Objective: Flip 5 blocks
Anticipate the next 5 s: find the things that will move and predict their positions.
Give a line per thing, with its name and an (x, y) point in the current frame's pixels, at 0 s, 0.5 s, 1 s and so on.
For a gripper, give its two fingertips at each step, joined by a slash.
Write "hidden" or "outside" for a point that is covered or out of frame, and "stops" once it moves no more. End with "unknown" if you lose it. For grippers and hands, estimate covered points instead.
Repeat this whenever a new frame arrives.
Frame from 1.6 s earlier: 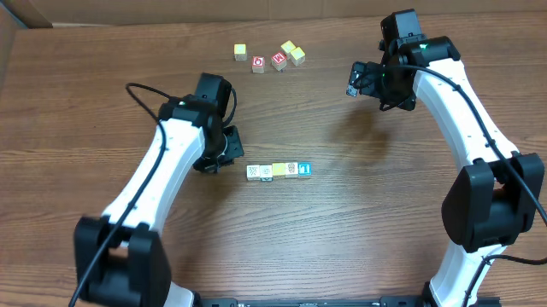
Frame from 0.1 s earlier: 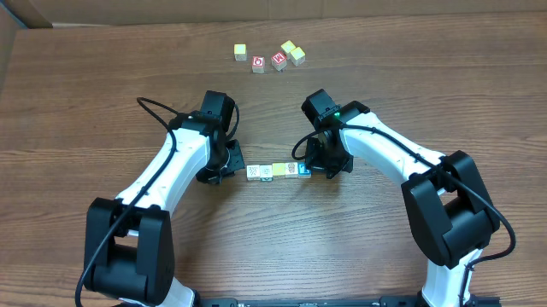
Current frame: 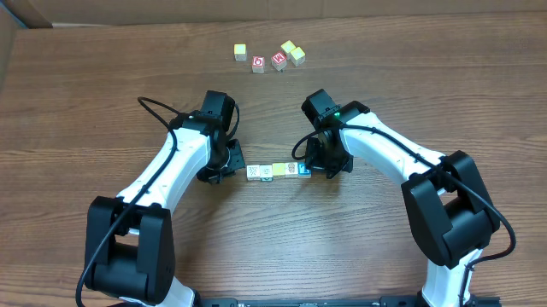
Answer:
robot's left gripper: (226, 171)/(226, 171) (227, 172)/(227, 172) (233, 172)/(233, 172) (237, 173)/(237, 173) (238, 172)/(238, 172) (239, 171)/(239, 171) (238, 173)/(238, 173) (240, 171)/(240, 170) stops

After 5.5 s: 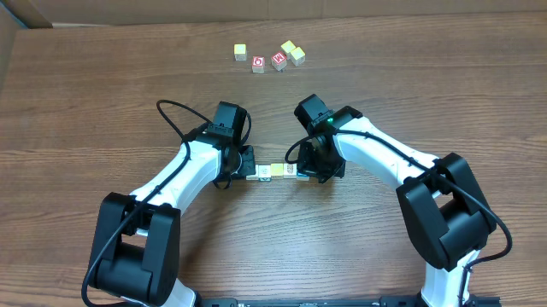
white patterned block: (252, 172) (251, 170) (249, 167) (248, 164) (247, 160) hidden hidden hidden hidden (246, 149) (246, 151)
white block with teal side: (264, 173) (262, 172) (261, 170) (260, 168) (258, 166) (256, 165) (253, 164) stops
yellow block: (277, 171) (275, 171) (274, 171) (272, 171) (269, 171) (266, 171) (262, 171) stops
white patterned block: (290, 171) (288, 173) (286, 174) (284, 176) (280, 178) hidden hidden hidden hidden (268, 180) (267, 179)
blue letter block: (303, 172) (301, 175) (299, 178) (296, 181) (291, 185) hidden hidden hidden hidden hidden hidden
robot's left gripper: (240, 170)/(240, 170) (239, 165)/(239, 165) (239, 160)/(240, 160) (237, 158)/(238, 158) (237, 153)/(239, 153) (235, 148)/(237, 148) (243, 151)/(245, 151) (241, 138)/(241, 138) (235, 126)/(235, 126) (238, 126)/(239, 126) (242, 137)/(242, 137)
robot's right gripper: (311, 175)/(311, 175) (308, 178)/(308, 178) (308, 180)/(308, 180) (303, 184)/(304, 184) (299, 189)/(299, 189) (286, 201)/(286, 201) (277, 202)/(277, 202) (278, 206)/(278, 206) (284, 201)/(284, 201) (286, 200)/(286, 200) (285, 204)/(285, 204)

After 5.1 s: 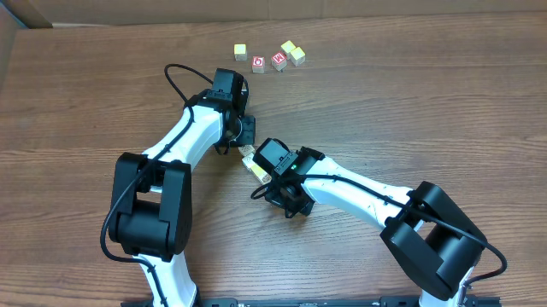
robot's left gripper: (242, 137)/(242, 137) (243, 140)/(243, 140) (245, 139)/(245, 139) (246, 137)/(246, 137) (246, 137)/(246, 137) (246, 137)/(246, 137) (245, 138)/(245, 138) (245, 138)/(245, 138) (245, 138)/(246, 138) (230, 115)/(230, 115) (213, 166)/(213, 166)
robot's right gripper: (285, 203)/(285, 203) (280, 202)/(280, 202) (278, 203)/(278, 203) (274, 206)/(274, 206) (276, 208)/(276, 208) (277, 206)/(277, 206) (276, 204)/(276, 204) (273, 205)/(273, 205) (269, 206)/(269, 206) (289, 204)/(289, 204) (312, 149)/(314, 150)

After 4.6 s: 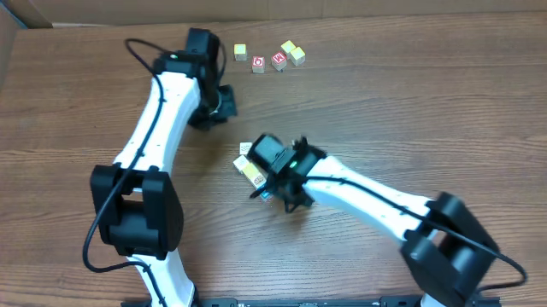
robot's left gripper: (221, 122)/(221, 122) (215, 172)/(215, 172) (229, 172)/(229, 172) (235, 168)/(235, 168) (239, 168)/(239, 168) (227, 144)/(227, 144) (237, 117)/(237, 117) (243, 118)/(243, 118) (244, 126)/(244, 126) (241, 129)/(241, 129) (241, 130)/(241, 130)
robot's right gripper: (287, 188)/(289, 189) (315, 146)/(318, 147) (317, 146)/(320, 147) (316, 146)/(320, 146) (316, 146)/(321, 146) (309, 145)/(324, 147) (313, 150)/(315, 151) (305, 197)/(305, 197) (292, 210)/(292, 210) (288, 211)/(288, 211) (282, 208)/(282, 208)

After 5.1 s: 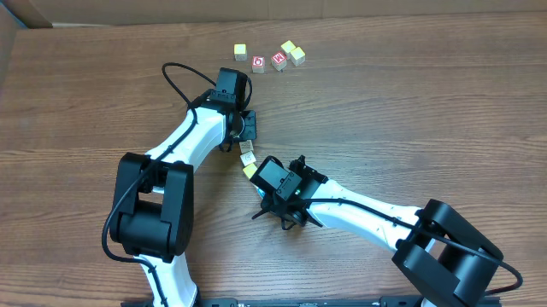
robot's left gripper: (241, 130)/(241, 130) (240, 132)/(240, 132) (240, 135)/(240, 135) (241, 135)/(241, 135) (241, 135)/(241, 135) (196, 102)/(200, 101) (129, 127)/(153, 107) (129, 136)/(163, 109) stops
robot's right gripper: (279, 205)/(279, 205) (276, 206)/(276, 206) (274, 205)/(274, 205) (269, 201)/(269, 201) (265, 210)/(265, 210) (251, 194)/(280, 195) (230, 162)/(262, 149) (232, 167)/(257, 156) (234, 167)/(255, 158) (233, 166)/(253, 157) (238, 173)/(259, 164)

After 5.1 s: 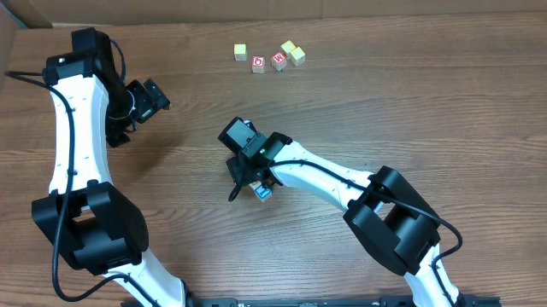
robot's left gripper: (129, 136)/(163, 108) (129, 136)/(163, 108) (129, 136)/(163, 108) (129, 136)/(163, 108) (129, 136)/(163, 108) (129, 136)/(163, 108) (129, 136)/(163, 108) (129, 136)/(163, 108) (129, 136)/(163, 108) (125, 118)/(158, 90) (135, 116)/(167, 88)
robot's right gripper: (237, 174)/(258, 165) (243, 174)/(256, 168) (242, 172)/(255, 167) (241, 171)/(259, 165) (232, 158)/(258, 149) (242, 132)/(268, 128) (229, 150)/(253, 146) (226, 153)/(250, 149) (237, 150)/(262, 145) (291, 167)/(291, 167) (286, 215)/(286, 215)

